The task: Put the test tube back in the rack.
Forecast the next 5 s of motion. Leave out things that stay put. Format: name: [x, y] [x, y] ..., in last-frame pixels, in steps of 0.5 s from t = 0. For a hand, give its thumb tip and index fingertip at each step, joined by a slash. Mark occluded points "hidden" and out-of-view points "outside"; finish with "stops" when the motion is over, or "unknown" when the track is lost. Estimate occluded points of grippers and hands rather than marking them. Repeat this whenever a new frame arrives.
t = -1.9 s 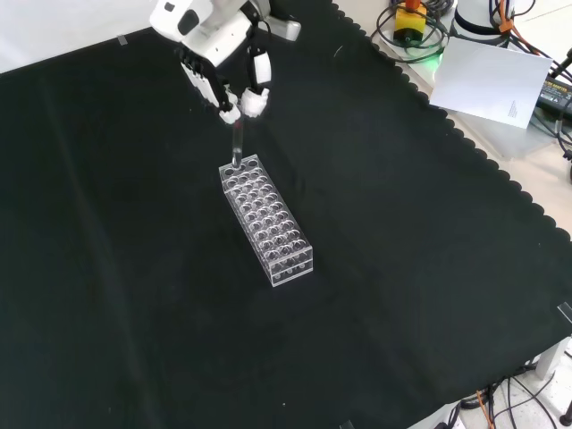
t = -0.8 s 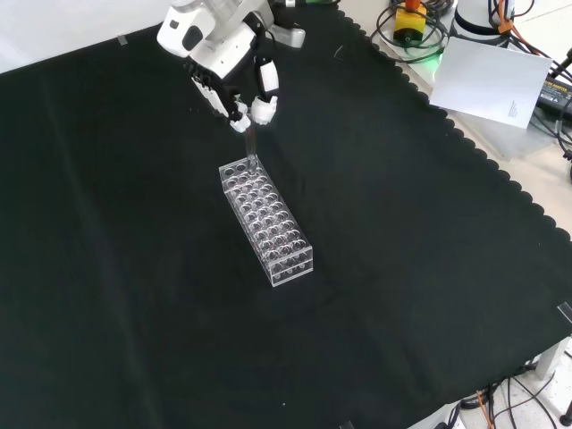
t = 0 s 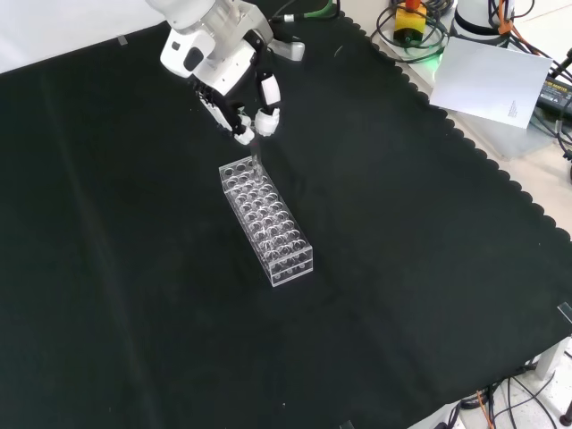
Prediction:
clear test tube: [256, 156] [258, 159] [260, 162] [258, 166] [255, 169] [253, 169] [249, 168] [249, 166] [252, 163] stops
white five-fingered robot hand: [263, 131]/[248, 139] [264, 132]/[249, 141] [265, 135]/[250, 144] [264, 140]/[249, 149] [261, 144]/[246, 153] [258, 145]/[243, 153] [256, 144]/[240, 153] [255, 142]/[239, 151] [257, 139]/[242, 148] stops

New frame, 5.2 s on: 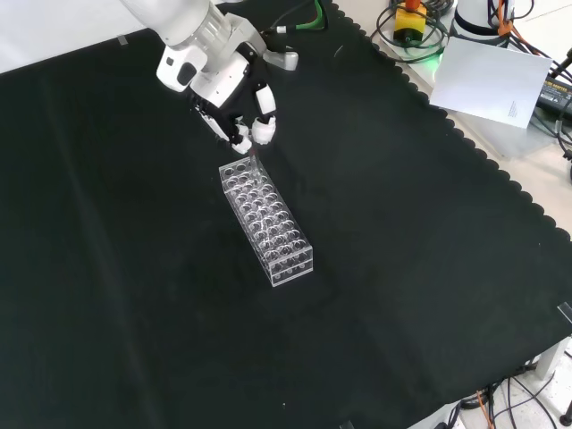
clear test tube: [255, 164] [253, 166] [253, 167] [253, 169] [254, 170] [255, 174] [255, 176] [253, 178] [254, 182] [259, 192] [262, 199]
white five-fingered robot hand: [260, 139]/[245, 148] [258, 140]/[243, 150] [258, 143]/[243, 153] [259, 146]/[244, 156] [260, 148]/[245, 158] [261, 151]/[247, 160] [260, 152]/[245, 162] [256, 154]/[242, 163] [258, 159]/[244, 169] [264, 169]/[250, 179] [268, 173]/[249, 187]

